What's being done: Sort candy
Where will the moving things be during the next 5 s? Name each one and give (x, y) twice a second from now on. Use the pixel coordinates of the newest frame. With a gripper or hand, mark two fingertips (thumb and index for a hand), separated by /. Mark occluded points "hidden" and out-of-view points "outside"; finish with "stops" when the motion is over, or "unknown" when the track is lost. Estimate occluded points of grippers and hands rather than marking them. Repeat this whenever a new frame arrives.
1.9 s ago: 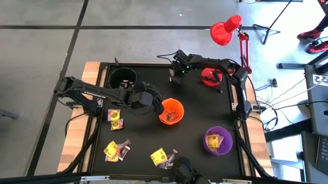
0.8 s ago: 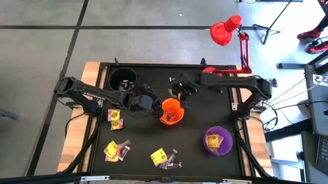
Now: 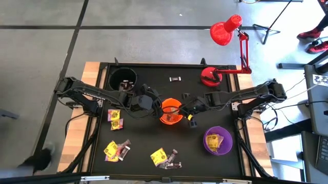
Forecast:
brown wrapped chocolate bar: (175, 79) (175, 79) (175, 79) (175, 79) (175, 79) (175, 79) (176, 79) (178, 86) (179, 89) stops
left gripper: (161, 108)/(163, 111) (161, 108)/(163, 111) (158, 101)/(160, 108) (156, 95)/(158, 104) (155, 93)/(158, 100) stops
right gripper: (172, 111)/(173, 114) (170, 111)/(172, 114) (180, 98)/(181, 103) (188, 86)/(188, 92) (185, 81)/(184, 87) (179, 77)/(179, 84) (178, 77)/(177, 82) (180, 84)/(179, 88) (181, 87)/(181, 91) stops
hand on the left: outside outside outside outside (15, 88)/(11, 90) (23, 69)/(18, 68) outside outside outside outside (67, 79)/(71, 80)
hand on the right: outside (15, 118)/(22, 119) (48, 137)/(53, 141) (54, 148)/(57, 149) (20, 134)/(23, 130) (26, 100)/(29, 100) (52, 71)/(56, 72) (75, 46)/(79, 47) outside outside outside

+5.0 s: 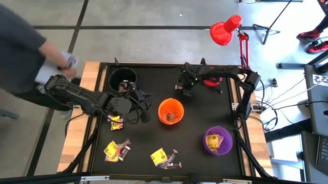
brown wrapped chocolate bar: (180, 87) (182, 89) (182, 89) (182, 89) (182, 89) (183, 86) (180, 86) (175, 92) (174, 95) stops
left gripper: (154, 94)/(158, 100) (155, 95)/(158, 101) (156, 97)/(158, 103) (156, 97)/(158, 103) (156, 97)/(158, 103) (156, 97)/(158, 103) (155, 95)/(158, 104) (160, 94)/(164, 104) (168, 94)/(174, 103) (170, 92)/(174, 101) (170, 93)/(173, 99)
right gripper: (182, 86)/(181, 89) (183, 87)/(182, 90) (183, 88)/(182, 91) (183, 88)/(182, 91) (183, 88)/(182, 91) (184, 85)/(183, 88) (183, 87)/(181, 89) (179, 94)/(178, 96) (179, 96)/(178, 98) stops

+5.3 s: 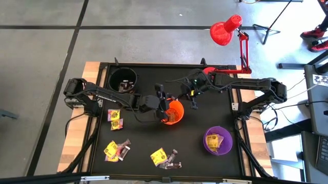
brown wrapped chocolate bar: (173, 97) hidden hidden hidden hidden (128, 85) stops
yellow and pink candy packet: (117, 124) (117, 124) (117, 124) (117, 124) (117, 124) (117, 124) (117, 124) hidden hidden hidden (138, 122)
left gripper: (170, 94)/(172, 96) (155, 89)/(156, 91) (139, 83)/(141, 85) (128, 80)/(130, 84) (124, 81)/(126, 88) (124, 93)/(129, 100) (118, 112)/(126, 117) (116, 117)/(123, 122) (114, 119)/(120, 123) (117, 121)/(121, 123) (126, 122)/(128, 124)
right gripper: (177, 97)/(177, 100) (181, 93)/(182, 98) (186, 89)/(186, 97) (188, 87)/(188, 96) (188, 87)/(188, 96) (188, 87)/(188, 96) (191, 91)/(192, 101) (196, 97)/(197, 107) (201, 103)/(202, 112) stops

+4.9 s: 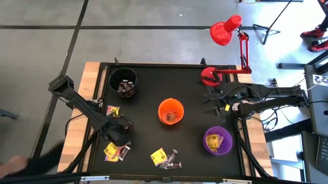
yellow and pink candy packet: hidden (150, 118) (163, 114) (168, 115) (170, 116) (171, 116) (173, 116) (186, 123) (200, 129) (214, 136) (214, 137)
left gripper: (120, 122)/(122, 123) (144, 120)/(146, 122) (159, 118)/(159, 119) (164, 119)/(164, 120) (165, 119)/(165, 120) (167, 117)/(167, 119) (168, 115)/(169, 118) (161, 112)/(163, 116) (154, 110)/(158, 115) (147, 107)/(152, 114) (136, 108)/(142, 114)
right gripper: (202, 104)/(203, 113) (189, 109)/(195, 117) (173, 114)/(182, 120) (170, 112)/(175, 119) (172, 110)/(174, 117) (172, 111)/(174, 116) (171, 112)/(173, 115) (186, 120)/(187, 123) (200, 128)/(202, 130) (215, 136)/(217, 138) (211, 130)/(213, 134)
hand on the right: (22, 157)/(27, 160) (52, 99)/(56, 103) (55, 56)/(57, 60) (57, 25)/(59, 30) outside outside outside outside outside outside outside

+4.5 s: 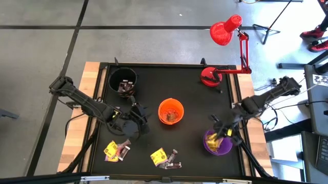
yellow and pink candy packet: (113, 111) (113, 111) (113, 111) (113, 111) hidden hidden hidden hidden (141, 111) (160, 112) (168, 116)
left gripper: (147, 107)/(152, 114) (136, 108)/(142, 114) (126, 108)/(131, 114) (117, 108)/(122, 114) (116, 109)/(121, 114) (115, 110)/(119, 114) (115, 111)/(118, 114) (121, 112)/(123, 113) (138, 113)/(139, 115) (157, 119)/(157, 120) (164, 122)/(165, 123)
right gripper: (215, 136)/(217, 138) (211, 130)/(213, 134) (207, 124)/(209, 131) (203, 118)/(206, 128) (200, 117)/(204, 126) (198, 117)/(203, 125) (196, 116)/(202, 124) (196, 116)/(201, 124) (193, 117)/(199, 125) (186, 118)/(191, 127) (179, 115)/(185, 125)

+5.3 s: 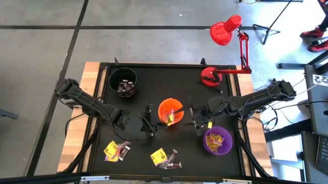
yellow and pink candy packet: (171, 118) (170, 121) (170, 124) hidden hidden hidden (153, 131) (153, 130) (159, 128) (167, 127) (171, 126)
left gripper: (168, 124)/(168, 126) (168, 127)/(168, 128) (168, 129)/(169, 131) (163, 129)/(165, 132) (158, 129)/(160, 132) (152, 129)/(155, 132) (151, 130)/(154, 133) (152, 131)/(154, 132) (157, 130)/(159, 132) (165, 130)/(166, 131) (169, 129)/(170, 130)
right gripper: (174, 112)/(182, 124) (169, 112)/(181, 124) (169, 117)/(179, 127) (179, 115)/(186, 124) (191, 111)/(195, 120) (203, 107)/(204, 116) (206, 106)/(205, 116) (202, 108)/(202, 117) (196, 112)/(199, 122) (187, 118)/(194, 127) (174, 121)/(182, 131)

